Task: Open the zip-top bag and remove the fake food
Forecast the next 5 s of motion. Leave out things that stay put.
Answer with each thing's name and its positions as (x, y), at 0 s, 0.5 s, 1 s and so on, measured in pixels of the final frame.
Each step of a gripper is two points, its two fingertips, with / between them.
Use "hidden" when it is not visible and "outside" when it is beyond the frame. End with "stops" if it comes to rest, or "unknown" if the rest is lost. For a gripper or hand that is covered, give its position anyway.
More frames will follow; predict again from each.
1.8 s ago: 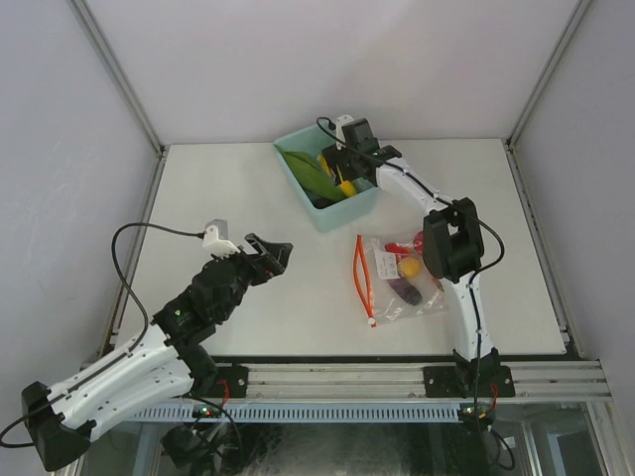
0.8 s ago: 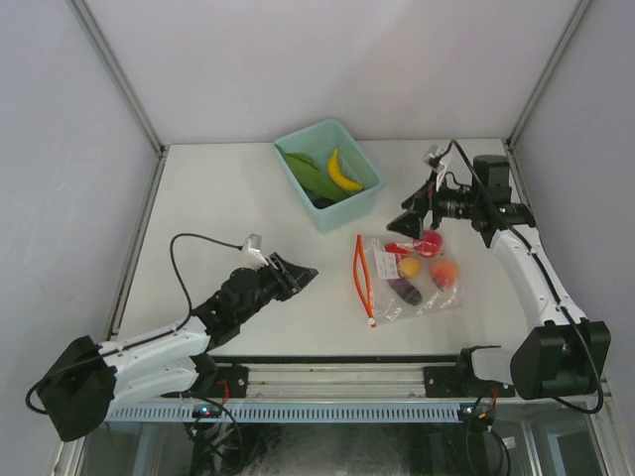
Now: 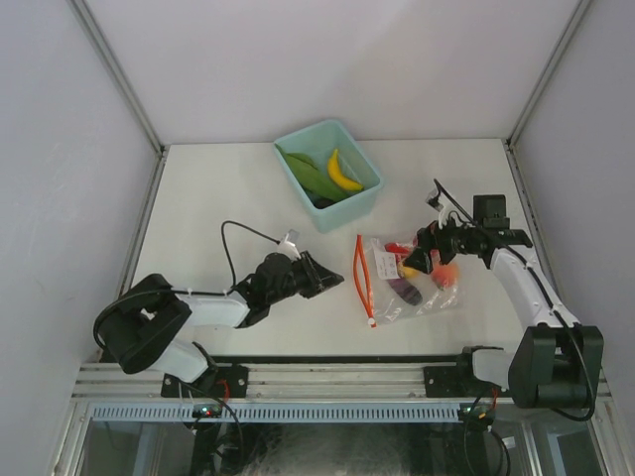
purple eggplant: (402, 288) (402, 288) (402, 288) (402, 288) (402, 288) (400, 290) (395, 293) stops
robot's left gripper: (340, 279)/(342, 277) (349, 275)/(351, 274) (354, 276)/(355, 275) (365, 279)/(366, 279) (370, 283)/(371, 282) (374, 283)/(376, 282) (371, 289)/(374, 286) (368, 289)/(374, 284) (372, 290)/(379, 281) (376, 288)/(383, 278) (377, 294)/(384, 284)
robot's right gripper: (403, 262)/(421, 246) (405, 261)/(421, 247) (406, 261)/(414, 254) (405, 264)/(406, 264) (406, 275)/(406, 274) (405, 280)/(406, 279) (401, 283)/(401, 283) (397, 285)/(397, 285) stops

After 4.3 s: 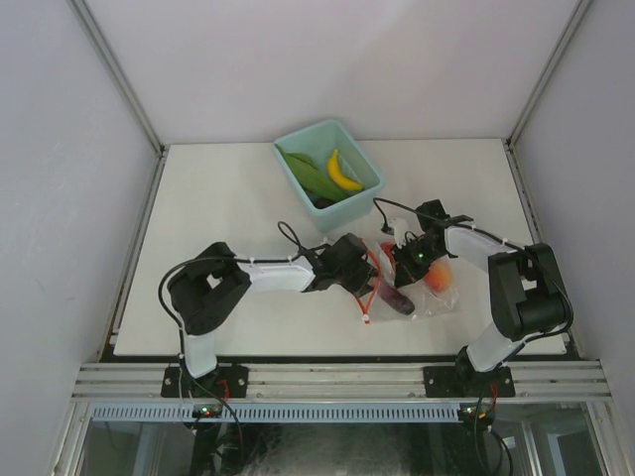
purple eggplant: (392, 297) (393, 297) (393, 297) (371, 286) (348, 273) (325, 263) (322, 256) (344, 251) (353, 249) (354, 246) (352, 194)
robot's left gripper: (374, 287)/(381, 277) (374, 294)/(382, 284) (378, 292)/(384, 284) (358, 275)/(364, 268) (335, 264)/(341, 257) (308, 254)/(316, 250) (308, 244)/(314, 242) (336, 237)/(342, 238) (345, 236)/(349, 237) (341, 233)/(350, 236) (310, 235)/(328, 238)
robot's right gripper: (395, 286)/(395, 285) (394, 287)/(394, 286) (393, 286)/(393, 285) (399, 282)/(401, 281) (397, 278)/(399, 276) (388, 266)/(394, 255) (366, 271)/(365, 250) (354, 261)/(353, 244) (346, 261)/(347, 252) (347, 257)/(348, 250) (348, 205)/(352, 198)

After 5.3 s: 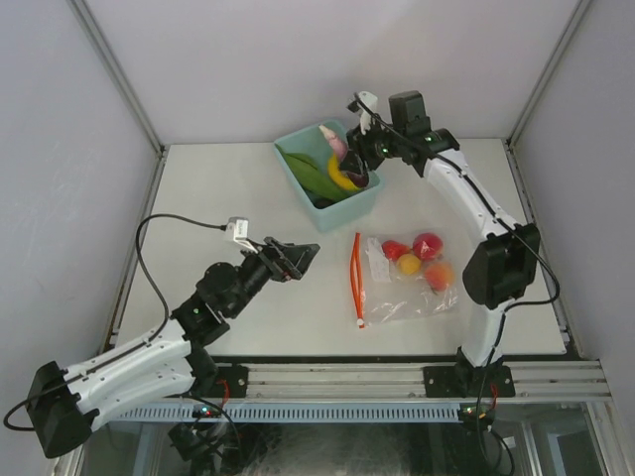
clear zip-top bag with orange zipper: (403, 279) (403, 279) (403, 279) (403, 279) (403, 279) (404, 278) (400, 281) (395, 286) (391, 290) (387, 295) (385, 294)
purple eggplant: (346, 159) (336, 173) (333, 178) (336, 178) stops
yellow-orange citrus fruit: (409, 264) (409, 264) (409, 264) (409, 264) (408, 264) (408, 265) (400, 269) (392, 276) (383, 283) (375, 291) (370, 293)
red apple: (428, 246) (428, 246) (428, 246) (428, 246) (428, 246) hidden (422, 249) (418, 254) (413, 260) (408, 266) (406, 266)
orange-pink peach: (439, 275) (439, 275) (439, 275) (439, 275) (439, 275) (439, 275) (434, 276) (427, 280) (422, 286) (417, 292) (414, 291)
robot's left gripper: (295, 244)/(316, 244) (281, 262)/(301, 257) (284, 267)/(303, 263) (308, 281)/(316, 279) (338, 289)/(341, 288) (353, 289)/(355, 288) (360, 285)/(363, 284) (363, 290)/(368, 288) (366, 300)/(373, 299) stops
robot's right gripper: (340, 167)/(347, 160) (326, 165)/(335, 158) (324, 168)/(342, 148) (386, 227)/(386, 192) (417, 266)/(408, 241) (417, 268)/(410, 256) (412, 267)/(407, 258) (400, 282)/(393, 273) (392, 292)/(386, 282) (382, 289)/(380, 285) (379, 287)/(378, 286)

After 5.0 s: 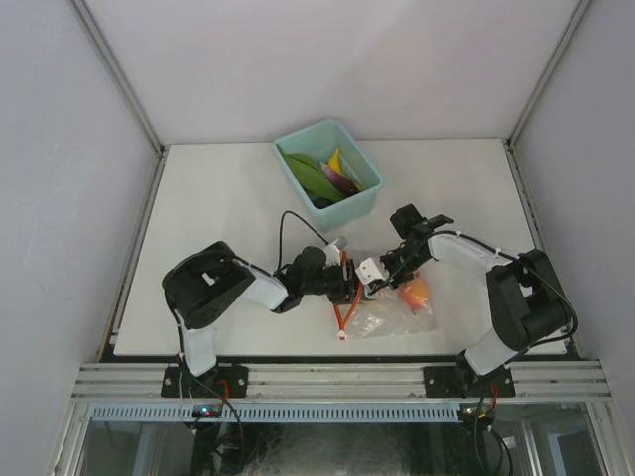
yellow-orange citrus fruit: (370, 293) hidden (348, 291) (335, 286) (334, 273) (356, 257) (363, 259) (360, 251) (348, 220) (334, 186) (327, 172)
red apple: (406, 266) (404, 265) (410, 256) stops
orange-pink peach: (414, 292) (412, 291) (421, 282) stops
robot's left gripper: (366, 300)/(376, 298) (361, 299)/(370, 297) (346, 301)/(356, 300) (319, 304)/(331, 305) (327, 283)/(338, 285) (356, 265)/(361, 267) (364, 269)/(366, 271) (348, 258)/(355, 262) (296, 248)/(311, 251) (282, 266)/(298, 265) (277, 274)/(292, 270)
robot's right gripper: (379, 287)/(378, 286) (381, 283)/(380, 282) (390, 273)/(389, 271) (394, 277)/(390, 263) (384, 273)/(374, 242) (372, 280)/(354, 243) (364, 273)/(355, 253) (363, 266)/(354, 244) (348, 231)/(345, 211) (327, 191)/(334, 175) (319, 174)/(330, 161)

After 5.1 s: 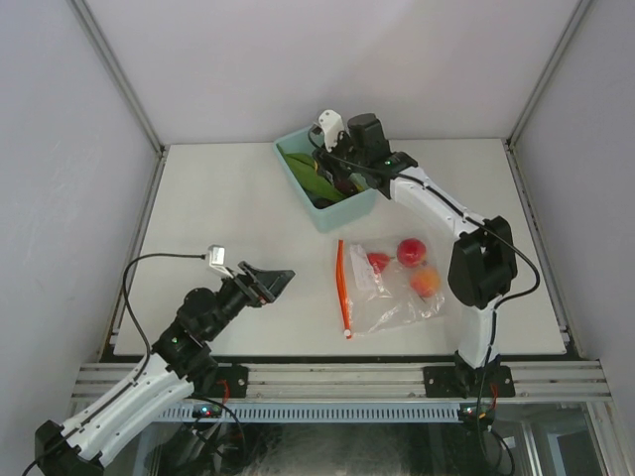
yellow-orange citrus fruit: (325, 169) (327, 177) (330, 187) stops
robot's left gripper: (276, 275)/(292, 271) (274, 276)/(289, 272) (273, 278)/(286, 271) (278, 279)/(290, 271) (277, 276)/(288, 267) (275, 275)/(286, 264) (272, 273)/(285, 263) (268, 273)/(287, 270) (273, 275)/(293, 279) (300, 278)/(311, 287) (326, 278)/(330, 284)
robot's right gripper: (319, 171)/(330, 158) (318, 172)/(329, 159) (316, 181)/(335, 157) (322, 182)/(341, 155) (367, 185)/(381, 154) (386, 217)/(396, 189) (396, 248)/(399, 213) (405, 265)/(396, 227) (403, 269)/(389, 237) (391, 269)/(377, 247) (388, 269)/(375, 253)

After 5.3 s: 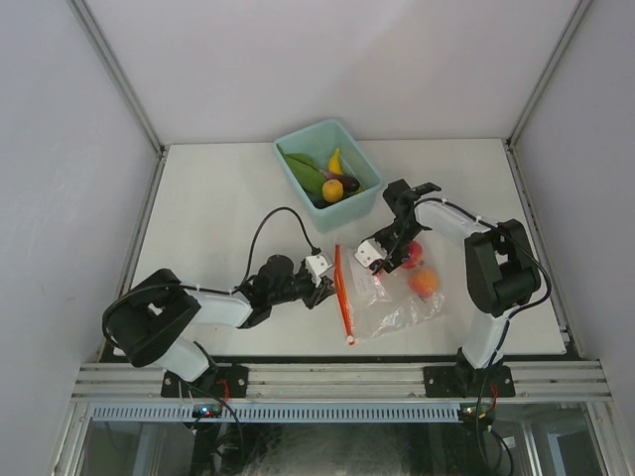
clear zip-top bag with orange zipper: (388, 290) (388, 293) (387, 297) (386, 299) (383, 299) (381, 299) (380, 296) (381, 296) (390, 301) stops
tapered red fruit: (376, 266) hidden hidden hidden (345, 275) (343, 273) (340, 273) (342, 279) (341, 294) (342, 283) (343, 272)
red apple: (409, 254) (404, 256) (398, 259) stops
orange-pink peach: (424, 282) (421, 283) (418, 284) (417, 286) (416, 291) (414, 294) (413, 295) (414, 295) (424, 290) stops
robot's left gripper: (334, 284)/(337, 289) (343, 288)/(347, 295) (347, 278)/(356, 290) (346, 275)/(358, 288) (343, 274)/(357, 289) (338, 274)/(356, 289) (338, 272)/(354, 282) (340, 275)/(353, 285) (337, 292)/(347, 307) (319, 282)/(331, 293) (335, 281)/(340, 287)
robot's right gripper: (384, 269)/(372, 257) (375, 272)/(367, 264) (368, 276)/(364, 272) (366, 283)/(363, 280) (366, 290)/(365, 289) (366, 296)/(365, 295) (370, 295)/(370, 293) (374, 287)/(374, 285) (375, 266)/(375, 263) (370, 258)/(369, 243) (371, 270)/(356, 234)

